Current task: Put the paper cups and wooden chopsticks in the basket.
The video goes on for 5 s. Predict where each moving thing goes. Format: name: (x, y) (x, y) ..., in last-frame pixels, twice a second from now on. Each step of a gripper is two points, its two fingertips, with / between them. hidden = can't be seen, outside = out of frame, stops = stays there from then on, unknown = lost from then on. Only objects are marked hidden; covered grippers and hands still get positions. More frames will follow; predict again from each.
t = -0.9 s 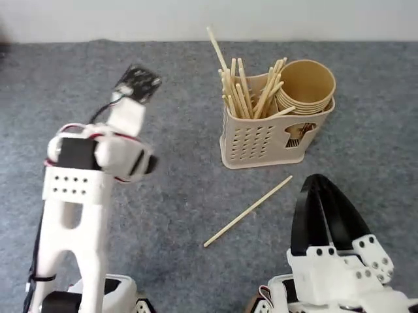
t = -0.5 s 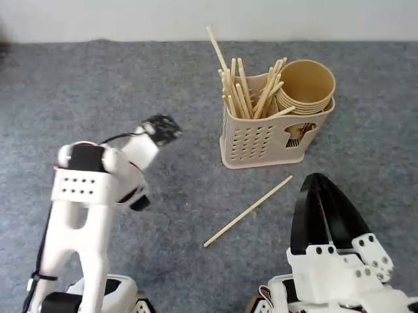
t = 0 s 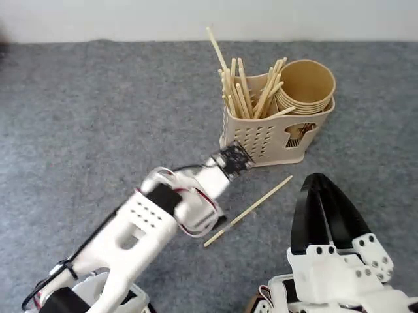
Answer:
wooden chopstick: (248, 211) (248, 211) (248, 211) (253, 208) (275, 195) (297, 170) (301, 118) (282, 65) (251, 47) (246, 68) (255, 65)
left gripper: (202, 211)/(216, 224) (222, 212)/(234, 227) (233, 212)/(242, 224) (243, 212)/(246, 215) (256, 203)/(259, 207) (269, 185)/(272, 190) (274, 141)/(279, 146) (266, 85)/(272, 89) (248, 48)/(257, 52) (243, 72)/(266, 79) (222, 66)/(250, 73)

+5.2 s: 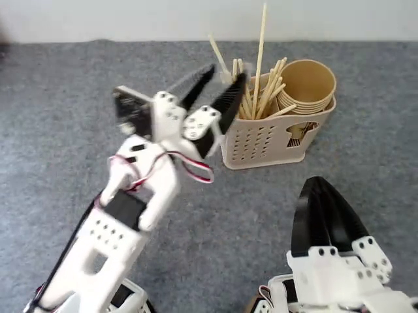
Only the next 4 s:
left gripper: (215, 64)/(245, 71) (150, 107)/(166, 111) (115, 144)/(120, 146) (108, 163)/(112, 164) (116, 181)/(121, 182) (118, 195)/(123, 196) (119, 209)/(123, 211) (119, 214)/(123, 215) (119, 214)/(123, 215)
right gripper: (312, 177)/(319, 177) (301, 161)/(307, 160) (277, 161)/(282, 161) (259, 175)/(263, 174) (258, 195)/(262, 194) (256, 204)/(260, 203) (257, 216)/(261, 215) (257, 226)/(262, 224) (257, 226)/(262, 224)

